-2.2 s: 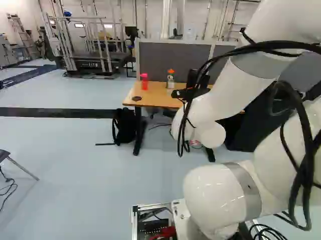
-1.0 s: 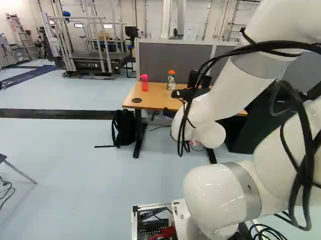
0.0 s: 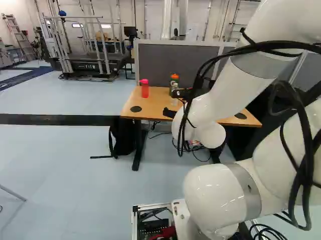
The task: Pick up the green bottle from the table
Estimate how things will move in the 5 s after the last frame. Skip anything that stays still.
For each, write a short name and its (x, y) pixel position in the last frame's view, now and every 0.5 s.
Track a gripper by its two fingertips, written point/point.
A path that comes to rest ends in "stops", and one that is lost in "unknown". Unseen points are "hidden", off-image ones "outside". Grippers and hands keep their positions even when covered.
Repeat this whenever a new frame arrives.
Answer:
green bottle with orange cap: (174, 85) (175, 88) (177, 92) (179, 95) stops
robot's right gripper: (166, 109)/(188, 108) (166, 109)/(188, 108) (166, 109)/(188, 108) (166, 108)/(187, 107) (166, 104)/(187, 103) (167, 95)/(188, 94) (169, 86)/(189, 86) (170, 85)/(189, 85) (171, 88)/(189, 89) (171, 92)/(189, 92) (169, 92)/(187, 93)

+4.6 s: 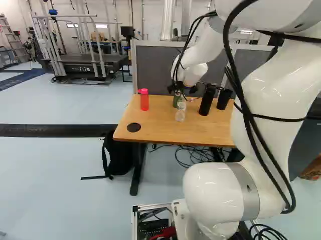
green bottle with orange cap: (179, 95) (179, 95) (179, 95) (179, 95) (180, 94) (181, 91) (182, 89) (184, 86) (185, 82) (187, 78) (189, 74)
robot's right gripper: (170, 93)/(188, 93) (169, 92)/(186, 92) (168, 91)/(185, 91) (171, 92)/(187, 92) (175, 93)/(183, 93) (176, 90)/(184, 90) (177, 86)/(185, 86) (178, 83)/(186, 83) (179, 79)/(188, 79) (181, 74)/(190, 75) (182, 70)/(192, 70)

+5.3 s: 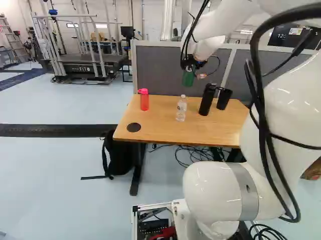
green bottle with orange cap: (190, 73) (190, 73) (190, 73) (190, 73) (190, 73) (190, 73) (189, 74) (188, 78) (185, 85) (183, 93) (180, 101)
robot's right gripper: (183, 68)/(193, 68) (183, 68)/(193, 68) (183, 68)/(193, 68) (183, 68)/(193, 68) (183, 68)/(193, 68) (183, 68)/(193, 68) (183, 69)/(193, 69) (182, 72)/(191, 72) (179, 78)/(189, 78) (175, 88)/(185, 88) (173, 97)/(183, 97)

